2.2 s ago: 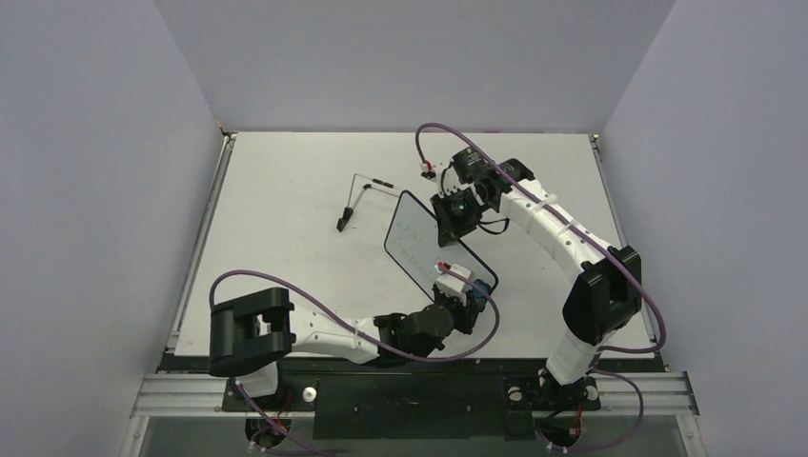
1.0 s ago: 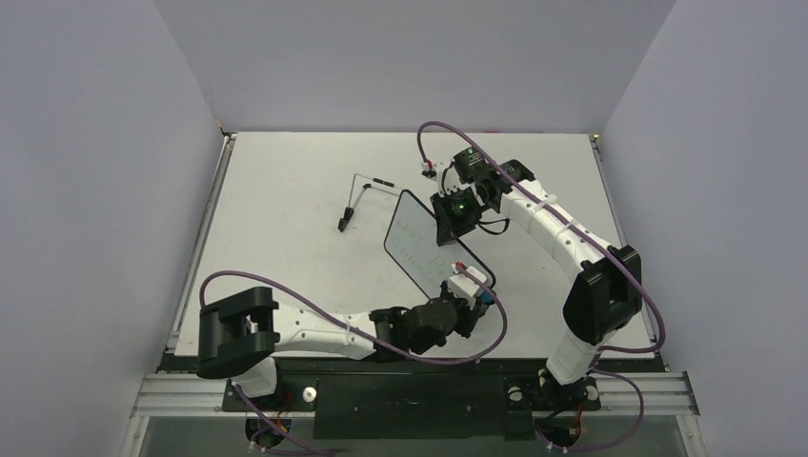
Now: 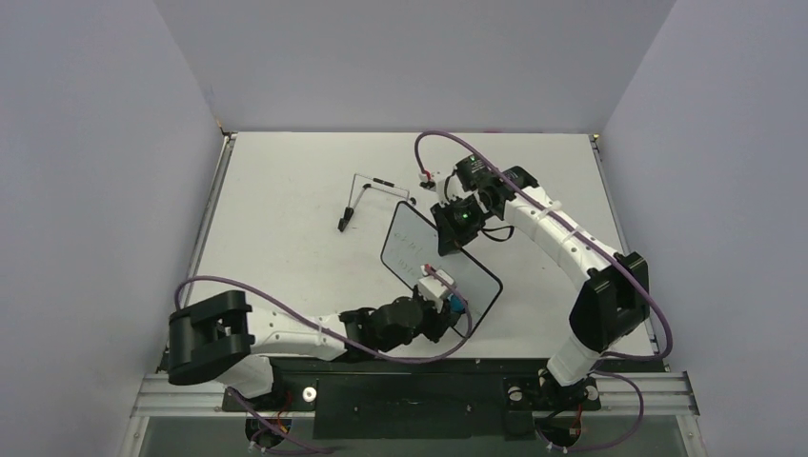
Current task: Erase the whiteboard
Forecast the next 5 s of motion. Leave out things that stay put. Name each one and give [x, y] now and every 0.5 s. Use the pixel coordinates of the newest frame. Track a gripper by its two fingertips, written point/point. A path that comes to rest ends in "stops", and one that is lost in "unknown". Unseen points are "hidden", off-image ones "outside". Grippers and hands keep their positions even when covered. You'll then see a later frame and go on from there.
black-framed whiteboard: [442, 269] [467, 274] [464, 283] [456, 287] stops
blue eraser: [456, 304] [389, 281] [391, 274] [401, 263] [402, 257] [399, 255] [403, 255] [417, 262] [394, 256] [407, 266] [399, 263]
robot's left gripper: [453, 307]/[457, 312] [383, 280]/[388, 284] [386, 276]/[391, 280] [394, 266]/[400, 269] [397, 258]/[403, 261] [396, 259]/[402, 260] [403, 259]/[409, 260] [414, 266]/[419, 268] [390, 259]/[396, 261] [406, 269]/[411, 273] [389, 265]/[395, 267]
robot's right gripper: [441, 253]/[442, 252] [470, 259]/[471, 257] [460, 268]/[461, 266] [451, 271]/[452, 269] stops

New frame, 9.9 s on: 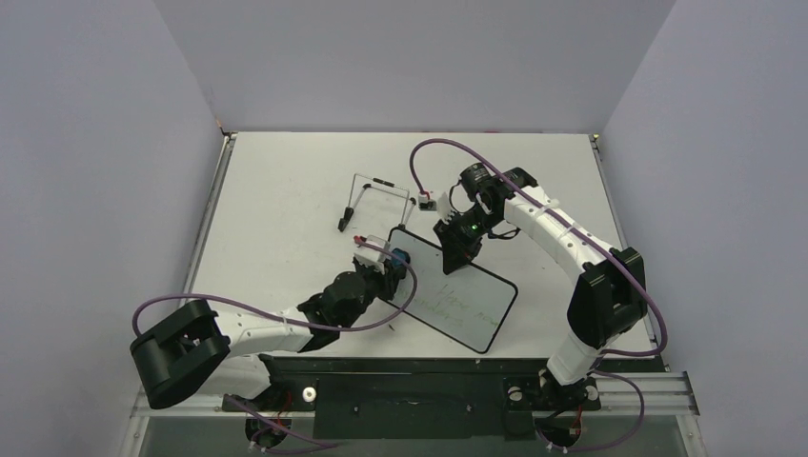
blue eraser: [400, 259] [425, 273] [420, 273] [405, 271] [410, 275] [411, 274] [429, 280] [416, 268] [431, 281] [421, 279] [416, 283]
robot's left gripper: [398, 263]/[403, 265] [420, 275]/[426, 278] [415, 274]/[421, 277] [401, 274]/[406, 277] [409, 281]/[414, 285] [407, 276]/[412, 279] [426, 283]/[431, 287] [413, 271]/[418, 274] [431, 284]/[436, 287] [381, 263]/[387, 264] [414, 286]/[420, 289]

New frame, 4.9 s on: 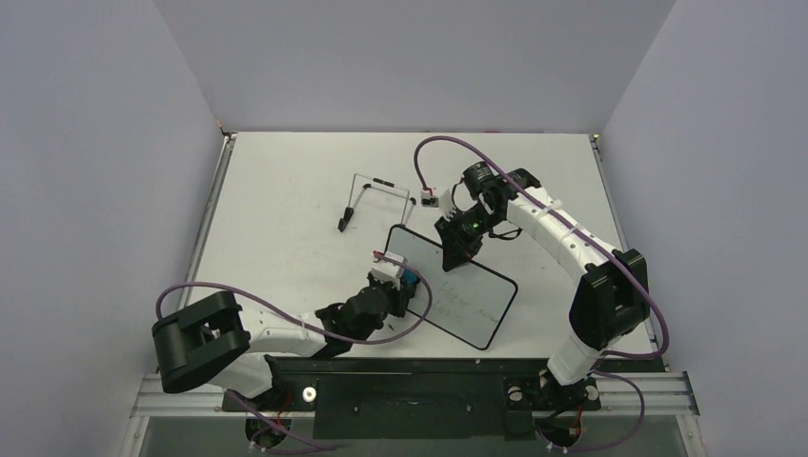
blue eraser: [410, 276] [432, 287] [430, 289] [432, 286] [438, 283] [434, 287] [439, 293] [445, 297] [435, 289] [443, 298] [449, 303]
robot's left gripper: [407, 281]/[413, 284] [432, 290]/[437, 294] [415, 277]/[421, 279] [442, 287]/[448, 291] [429, 280]/[435, 283] [433, 282]/[438, 285] [437, 297]/[443, 301] [428, 292]/[433, 296] [439, 294]/[444, 298] [439, 302]/[444, 307] [425, 288]/[431, 292]

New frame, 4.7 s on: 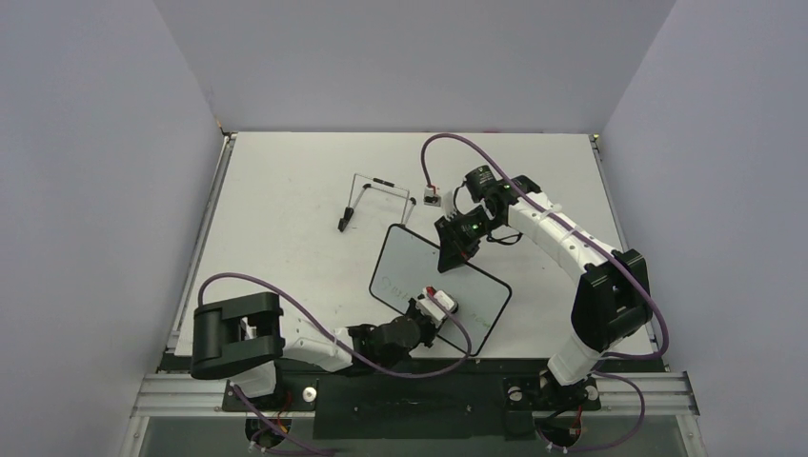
blue eraser: [449, 307] [448, 299] [446, 291] [453, 296] [451, 289] [447, 285] [446, 289] [450, 293] [453, 295] [455, 291] [466, 296]
robot's left gripper: [442, 305]/[447, 310] [427, 289]/[432, 293] [447, 296]/[452, 301] [442, 293]/[448, 297] [440, 288]/[446, 291] [448, 303]/[453, 306] [439, 295]/[445, 298] [447, 299]/[453, 303] [438, 294]/[444, 298] [450, 293]/[455, 297] [451, 296]/[457, 300]

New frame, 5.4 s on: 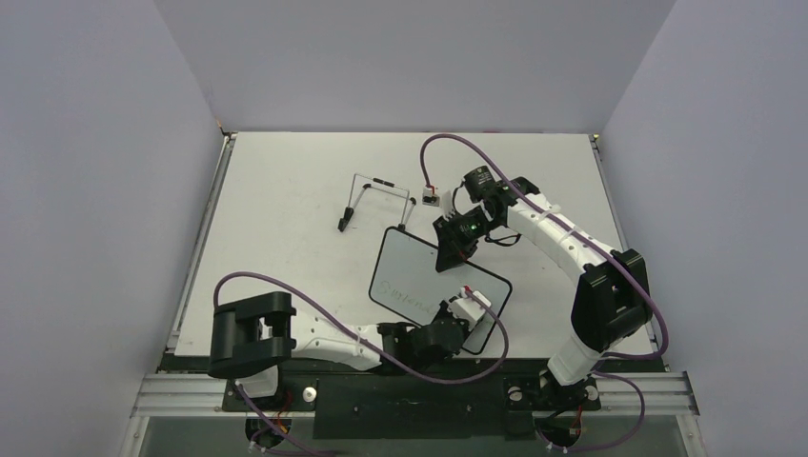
black-framed whiteboard: [441, 290] [441, 288] [451, 278] [451, 272] [451, 273] [451, 272] [450, 274] [450, 277] [449, 278] [449, 278] [449, 270]
blue eraser: [478, 312] [455, 298] [472, 304] [462, 286] [460, 282] [464, 281] [470, 291] [476, 300] [481, 307] [485, 313] [472, 300]
robot's left gripper: [465, 314]/[470, 319] [446, 299]/[451, 303] [465, 304]/[469, 309] [440, 274]/[446, 277] [462, 295]/[467, 299] [457, 282]/[462, 286] [471, 298]/[476, 303] [469, 293]/[474, 298] [479, 313]/[484, 318] [471, 304]/[475, 309] [464, 296]/[469, 300]
robot's right gripper: [437, 269]/[438, 268] [439, 266]/[439, 265] [448, 257]/[449, 256] stops

